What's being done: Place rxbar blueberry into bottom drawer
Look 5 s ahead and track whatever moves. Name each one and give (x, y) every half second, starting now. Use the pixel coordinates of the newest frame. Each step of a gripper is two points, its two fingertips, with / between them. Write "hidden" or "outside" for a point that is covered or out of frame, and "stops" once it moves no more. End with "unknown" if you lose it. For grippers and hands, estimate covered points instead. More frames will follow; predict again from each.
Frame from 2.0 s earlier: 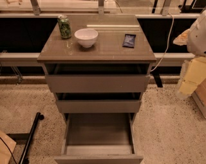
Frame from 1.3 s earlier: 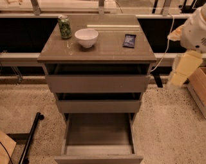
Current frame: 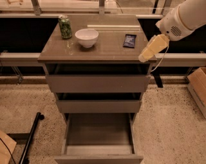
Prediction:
robot gripper with yellow fingers: (141, 59)/(156, 25) (135, 51)/(153, 22) (134, 47)/(153, 20) (130, 47)/(149, 23) (129, 44)/(149, 25) (128, 41)/(148, 25) (127, 39)/(146, 25) (120, 43)/(138, 28) (116, 45)/(134, 31) (117, 43)/(134, 31) (118, 42)/(135, 32)

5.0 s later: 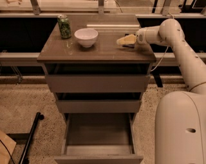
dark blue rxbar snack bar: (129, 41) (129, 41) (127, 41) (125, 40) (126, 37) (128, 35) (131, 35) (134, 42) (136, 53) (135, 68) (132, 77)
robot gripper with yellow fingers: (118, 42)/(135, 32) (120, 42)/(127, 37) (122, 40)/(125, 37) (124, 36)/(125, 35) (125, 33)/(127, 31) (127, 31)/(128, 29) (130, 30)/(130, 28) (132, 36)/(133, 33) (134, 47)/(134, 44) (131, 62)/(132, 60) (128, 71)/(129, 69)

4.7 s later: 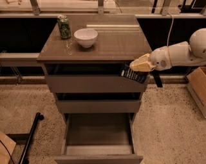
dark blue rxbar snack bar: (134, 73) (131, 79) (127, 85) (123, 93) (118, 104) (114, 115) (110, 120) (107, 124) (105, 131) (105, 137) (106, 143)
robot gripper with yellow fingers: (130, 67)/(131, 65) (127, 73)/(127, 71) (123, 79)/(124, 77) (120, 87)/(120, 85) (116, 99)/(116, 97) (112, 110)/(112, 108) (109, 115)/(109, 113) (106, 120)/(106, 118) (104, 127)/(105, 125) (104, 133)/(104, 131) (105, 140)/(105, 138)

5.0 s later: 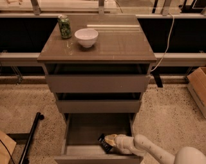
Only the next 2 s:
robot gripper with yellow fingers: (105, 140)/(105, 138) (105, 140)/(105, 138) (106, 140)/(106, 138) (105, 142)/(108, 137) (102, 148)/(114, 132)

